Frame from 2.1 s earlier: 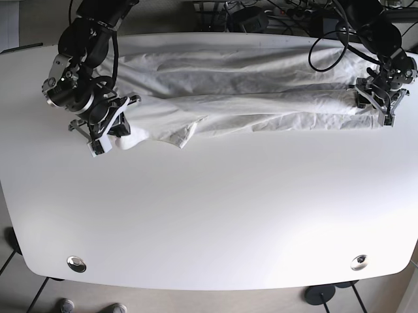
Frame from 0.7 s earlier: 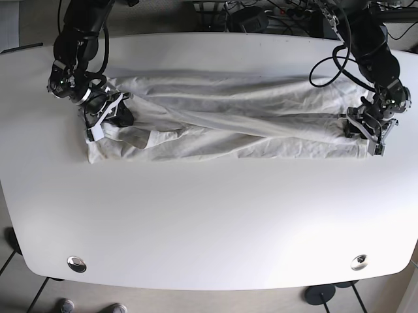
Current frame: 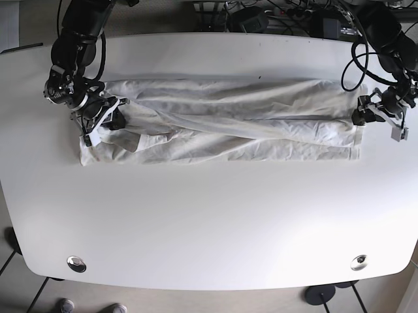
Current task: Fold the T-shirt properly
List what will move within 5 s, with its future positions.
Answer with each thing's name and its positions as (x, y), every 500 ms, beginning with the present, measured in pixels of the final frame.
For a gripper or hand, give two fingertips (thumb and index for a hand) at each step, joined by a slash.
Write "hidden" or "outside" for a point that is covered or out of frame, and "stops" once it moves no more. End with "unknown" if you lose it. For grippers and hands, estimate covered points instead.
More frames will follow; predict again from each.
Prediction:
white T-shirt with orange print: (222, 121) (222, 121) (202, 121) (193, 121) (190, 121) (189, 121) (189, 121) (188, 121) (187, 121) (189, 121) (198, 121)
robot's left gripper: (377, 123)/(357, 125) (348, 127)/(344, 127) (317, 139)/(314, 137) (233, 146)/(230, 145) (213, 158)/(197, 150) (222, 172)/(206, 161) (191, 125)/(187, 121) (246, 154)/(241, 150) (277, 135)/(273, 133) (277, 135)/(273, 132) (267, 132)/(263, 130)
robot's right gripper: (121, 126)/(118, 127) (124, 126)/(121, 127) (128, 127)/(125, 127) (129, 125)/(126, 125) (133, 125)/(130, 125) (134, 125)/(131, 125) (134, 134)/(131, 135) (134, 136)/(113, 140) (95, 124)/(77, 114) (121, 121)/(116, 119) (119, 135)/(116, 136)

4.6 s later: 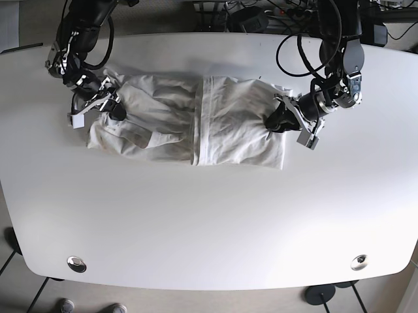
white T-shirt with orange print: (189, 121) (200, 121) (223, 125) stops
robot's left gripper: (277, 135)/(273, 132) (264, 132)/(260, 130) (262, 131)/(258, 129) (258, 132)/(254, 130) (347, 146)/(342, 145) (333, 136)/(328, 134) (331, 130)/(326, 128) (330, 135)/(325, 133) (335, 136)/(330, 134) (319, 140)/(314, 137) (236, 116)/(231, 111)
robot's right gripper: (119, 119)/(117, 118) (141, 136)/(138, 137) (223, 136)/(220, 138) (242, 137)/(221, 147) (284, 135)/(262, 148) (239, 131)/(216, 145) (288, 147)/(266, 159) (253, 101)/(232, 118) (266, 79)/(248, 97) (280, 110)/(261, 135) (180, 179)/(175, 181)

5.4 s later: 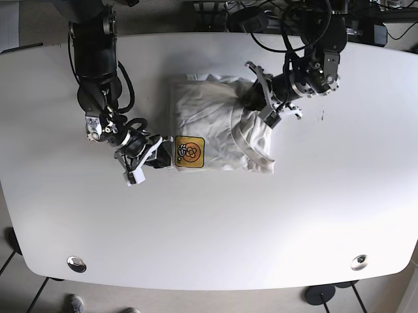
white T-shirt with orange print: (223, 124) (233, 148) (233, 150) (231, 157) (236, 162) (281, 152) (348, 134) (403, 120) (404, 119) (408, 116) (411, 112)
robot's left gripper: (252, 114)/(247, 111) (271, 149)/(267, 146) (271, 149)/(267, 146) (263, 170)/(259, 167) (259, 221)/(247, 210) (254, 175)/(228, 166) (355, 161)/(332, 154) outside/(412, 115) outside/(400, 146) (417, 137)/(398, 141) (409, 186)/(384, 179)
robot's right gripper: (166, 164)/(162, 165) (175, 173)/(171, 175) (179, 177)/(175, 178) (175, 155)/(171, 156) (207, 116)/(203, 119) (190, 127)/(186, 129) (194, 137)/(190, 139) (196, 135)/(192, 138) (194, 130)/(190, 133) (189, 122)/(185, 125) (178, 136)/(173, 138)

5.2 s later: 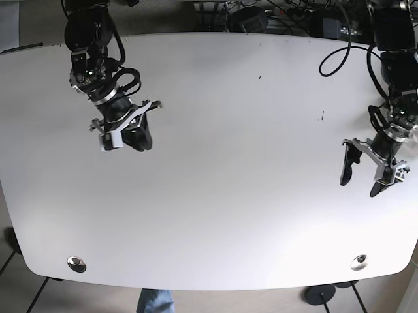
white T-shirt with orange print: (413, 110) (413, 110) (413, 110) (413, 110) (413, 110) (413, 110) (413, 110) (413, 110) (413, 110) (413, 154) hidden
grey T-shirt with black lettering: hidden (162, 252) (163, 211) (163, 211) (167, 207) (170, 196) (177, 217) (204, 263) (215, 265) (206, 263) (211, 263)
human hand: outside (164, 305)/(145, 287) outside outside outside outside outside outside outside (409, 191)/(413, 179) outside
robot's left gripper: (372, 197)/(345, 187) (282, 124)/(251, 110) (285, 122)/(252, 109) (305, 142)/(273, 129) (308, 135)/(277, 123) (321, 141)/(288, 133) (345, 146)/(313, 141) (340, 146)/(308, 138) (345, 156)/(313, 149) (290, 174)/(264, 155) (247, 180)/(221, 163)
robot's right gripper: (148, 148)/(143, 149) (110, 114)/(104, 116) (138, 123)/(126, 127) (206, 166)/(181, 186) (221, 167)/(204, 184) (218, 137)/(216, 140) (190, 249)/(186, 253) outside outside outside outside

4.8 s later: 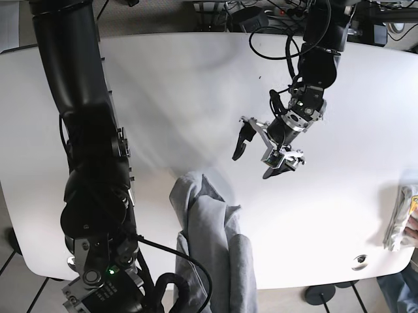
grey T-shirt with black lettering: (213, 263) (209, 263) (210, 263) (216, 263) (250, 266) (258, 266) (243, 182) (243, 149) (242, 131) stops
robot's left gripper: (267, 181)/(241, 164) (227, 186)/(201, 171) (210, 185)/(200, 180) (255, 200)/(254, 200) (370, 286)/(369, 286) (416, 289)/(415, 289) (395, 170)/(394, 170) (404, 100)/(403, 100) (410, 82)/(396, 82) (401, 96)/(387, 95) (386, 109)/(373, 105)
robot's right gripper: outside outside outside outside outside (98, 306)/(94, 306) (116, 159)/(113, 159) (109, 105)/(106, 105) (127, 89)/(107, 89) (105, 129)/(80, 124) (114, 120)/(96, 116)

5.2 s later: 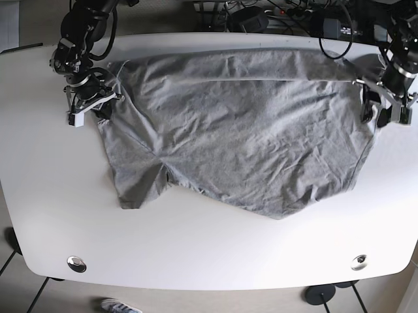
grey T-shirt with black lettering: (240, 128) (240, 128) (239, 128) (237, 139) (232, 196) (228, 253) (243, 262) (281, 221) (305, 202) (316, 176) (299, 168)
robot's left gripper: (381, 129)/(367, 125) (390, 191)/(366, 194) (366, 185)/(344, 190) (323, 192)/(321, 192) (365, 200)/(363, 199) (387, 266)/(385, 266) outside (386, 176)/(384, 176) (400, 124)/(398, 124) outside (417, 90)/(416, 90)
robot's right gripper: (106, 117)/(105, 117) (107, 123)/(106, 122) (110, 124)/(108, 123) (109, 124)/(108, 124) (99, 141)/(97, 141) (69, 229)/(67, 229) outside (94, 147)/(93, 147) (186, 170)/(160, 182) (219, 154)/(198, 173) (204, 161)/(203, 162)

